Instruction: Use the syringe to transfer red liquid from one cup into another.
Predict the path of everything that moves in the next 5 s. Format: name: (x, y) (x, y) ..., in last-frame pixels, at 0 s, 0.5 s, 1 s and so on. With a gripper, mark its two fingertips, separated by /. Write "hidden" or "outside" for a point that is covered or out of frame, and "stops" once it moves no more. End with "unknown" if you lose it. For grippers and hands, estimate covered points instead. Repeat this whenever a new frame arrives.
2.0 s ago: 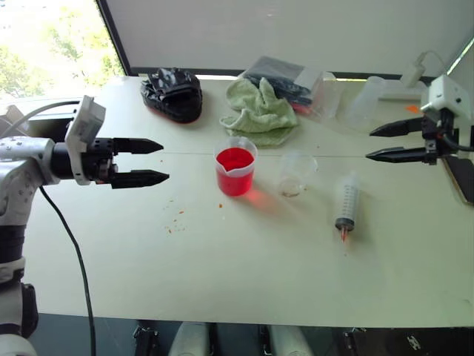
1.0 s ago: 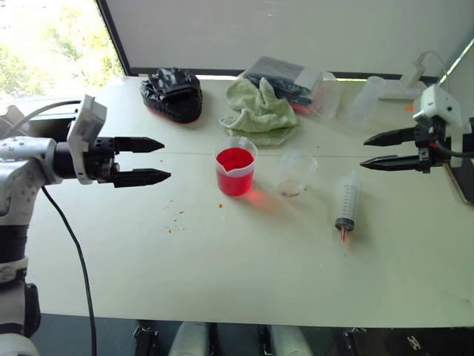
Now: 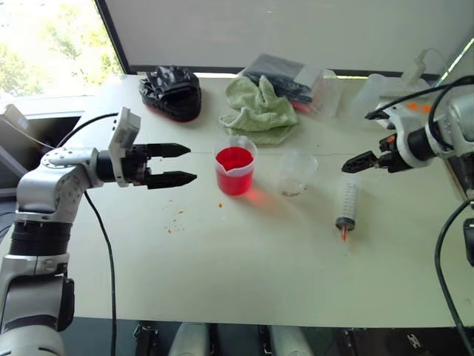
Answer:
clear syringe with orange tip: (348, 204) (347, 204) (346, 203) (344, 202) (349, 203) (351, 156) (352, 109) (277, 31) (241, 82) (220, 105) (218, 118)
left gripper: (191, 151)/(197, 177) (190, 148)/(196, 176) (187, 146)/(194, 174) (187, 146)/(195, 174) (183, 148)/(191, 177) (183, 144)/(191, 172) (182, 140)/(191, 168) (184, 136)/(192, 163) (171, 108)/(181, 133) (169, 82)/(182, 108) (174, 81)/(188, 104)
right gripper: (347, 162)/(341, 170) (343, 172)/(338, 179) (336, 191)/(332, 198) (323, 189)/(319, 197) (327, 189)/(324, 197) (338, 147)/(331, 153) (349, 105)/(337, 109) (287, 15)/(261, 15) (244, 80)/(221, 89) (226, 102)/(204, 111) (225, 114)/(204, 123)

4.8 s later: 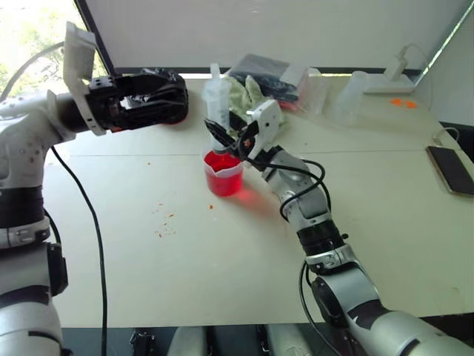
clear syringe with orange tip: (218, 115) (217, 122) (216, 126) (214, 127) (214, 129) (216, 128) (216, 128) (218, 125) (220, 122) (223, 119) (223, 117)
left gripper: (171, 82)/(184, 107) (178, 81)/(194, 101) (183, 74)/(202, 94) (190, 67)/(208, 90) (202, 73)/(213, 91) (207, 84)/(213, 90) (207, 84)/(213, 90) (210, 79)/(214, 86) (212, 74)/(216, 80) (214, 68)/(219, 75) (215, 64)/(220, 71)
right gripper: (225, 111)/(204, 120) (224, 118)/(204, 127) (223, 121)/(203, 131) (221, 122)/(201, 132) (221, 124)/(201, 135) (223, 124)/(204, 134) (222, 124)/(203, 134) (224, 121)/(205, 131) (226, 121)/(207, 131) stops

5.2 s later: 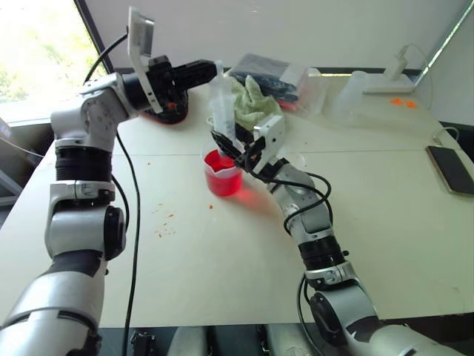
clear syringe with orange tip: (224, 116) (221, 116) (214, 124) (212, 126) (213, 128) (221, 99) (230, 80) (221, 95) (234, 72) (294, 62) (291, 97)
left gripper: (216, 63)/(220, 70) (216, 61)/(221, 68) (208, 62)/(216, 76) (195, 70)/(205, 85) (184, 70)/(193, 86) (154, 74)/(165, 88) (156, 90)/(169, 102) (162, 93)/(175, 104) (166, 93)/(179, 105) (185, 83)/(195, 95) (228, 48)/(238, 57)
right gripper: (230, 122)/(211, 131) (227, 123)/(209, 133) (221, 129)/(200, 139) (220, 130)/(200, 141) (221, 131)/(201, 142) (228, 105)/(207, 115) (236, 90)/(213, 100) (227, 102)/(205, 112) (240, 85)/(217, 93) (298, 73)/(275, 79) (295, 103)/(272, 111)

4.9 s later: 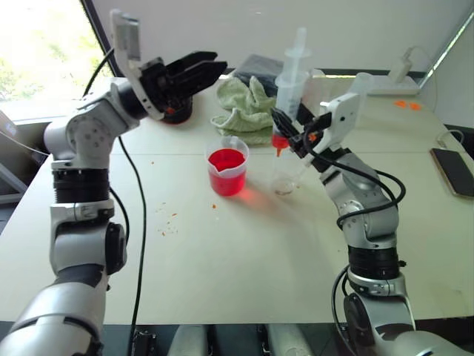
clear syringe with orange tip: (290, 94) (295, 105) (297, 108) (297, 115) (299, 120) (299, 121) (298, 123) (297, 124) (296, 125) (297, 124) (300, 119)
left gripper: (218, 54)/(227, 64) (262, 34)/(276, 44) (283, 56)/(295, 66) (292, 55)/(303, 65) (303, 58)/(309, 64) (302, 62)/(307, 68) (302, 67)/(307, 73) (302, 74)/(306, 80) (301, 80)/(305, 86) (301, 81)/(306, 88) (293, 79)/(300, 90)
right gripper: (294, 102)/(271, 109) (299, 109)/(276, 116) (300, 113)/(277, 121) (301, 119)/(278, 127) (304, 122)/(282, 130) (304, 122)/(281, 130) (304, 122)/(281, 129) (303, 122)/(280, 128) (302, 122)/(279, 129) (303, 122)/(279, 129) (305, 119)/(280, 125)

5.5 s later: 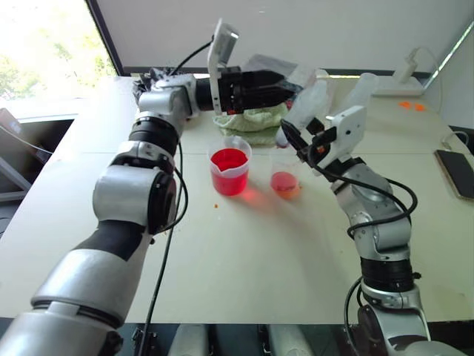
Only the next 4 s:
clear syringe with orange tip: (302, 114) (308, 112) (310, 113) (371, 83) (353, 131) (348, 178) (344, 181) (340, 184) (336, 185)
left gripper: (284, 76)/(295, 92) (259, 57)/(268, 72) (228, 52)/(238, 66) (201, 65)/(210, 79) (188, 84)/(200, 97) (183, 94)/(196, 107) (186, 129)/(193, 149) (190, 164)/(190, 191) (190, 185)/(186, 216)
right gripper: (307, 116)/(281, 120) (313, 115)/(288, 124) (315, 115)/(289, 127) (371, 85)/(345, 96) (342, 135)/(335, 139) (341, 171)/(334, 177) (336, 172)/(329, 178) (332, 173)/(325, 180) (325, 174)/(319, 181)

